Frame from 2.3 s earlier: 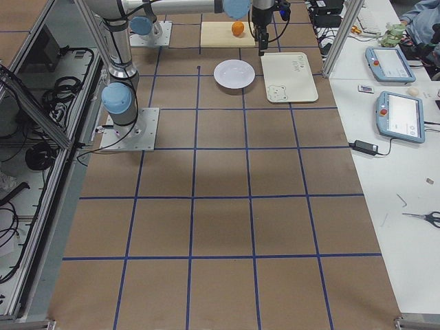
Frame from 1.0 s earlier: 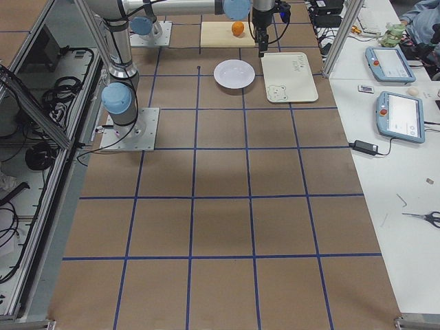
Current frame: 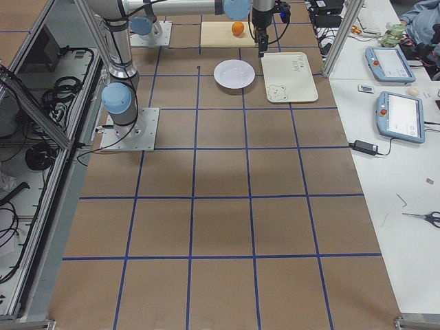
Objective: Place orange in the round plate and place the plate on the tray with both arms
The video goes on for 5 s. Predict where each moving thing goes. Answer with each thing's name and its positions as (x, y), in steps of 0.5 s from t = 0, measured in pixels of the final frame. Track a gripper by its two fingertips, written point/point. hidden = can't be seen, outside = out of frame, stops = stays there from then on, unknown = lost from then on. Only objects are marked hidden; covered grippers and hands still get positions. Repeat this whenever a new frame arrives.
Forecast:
robot's left gripper: outside outside outside outside/(243, 5) (238, 7)/(246, 14) (238, 16)/(246, 23) (235, 24)/(243, 32) (236, 26)/(243, 33) (246, 24)/(254, 29) (251, 37)/(260, 40) (241, 55)/(250, 59)

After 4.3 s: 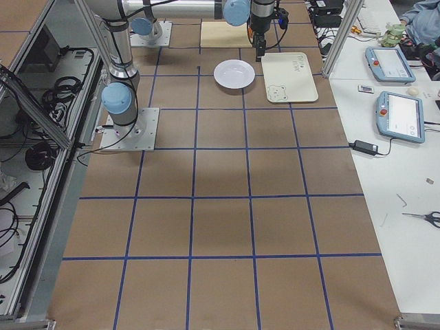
orange: hidden hidden (239, 63) (238, 64) (235, 67) (231, 70) (228, 73) hidden hidden hidden hidden
robot's left gripper: (251, 30)/(260, 34) (245, 49)/(254, 53) (236, 61)/(245, 66) (235, 62)/(244, 67) (237, 56)/(248, 62) (246, 36)/(255, 42) (253, 9)/(260, 15) outside/(258, 0) outside outside outside
robot's right gripper: (255, 47)/(258, 61) (254, 49)/(257, 63) (254, 49)/(257, 63) (254, 49)/(257, 63) (254, 49)/(256, 63) (255, 51)/(256, 67) (251, 65)/(251, 81) (244, 76)/(242, 92) (239, 77)/(237, 92) (237, 76)/(234, 92) (235, 79)/(233, 91)

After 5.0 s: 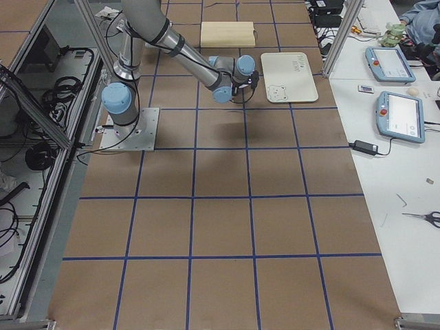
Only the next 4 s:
robot's right gripper: (235, 80)/(233, 91) (236, 83)/(236, 85) (243, 80)/(243, 81) (267, 70)/(267, 71) (289, 78)/(289, 79) (291, 79)/(290, 83) (296, 72)/(295, 87) (284, 56)/(288, 70) (260, 46)/(264, 59)

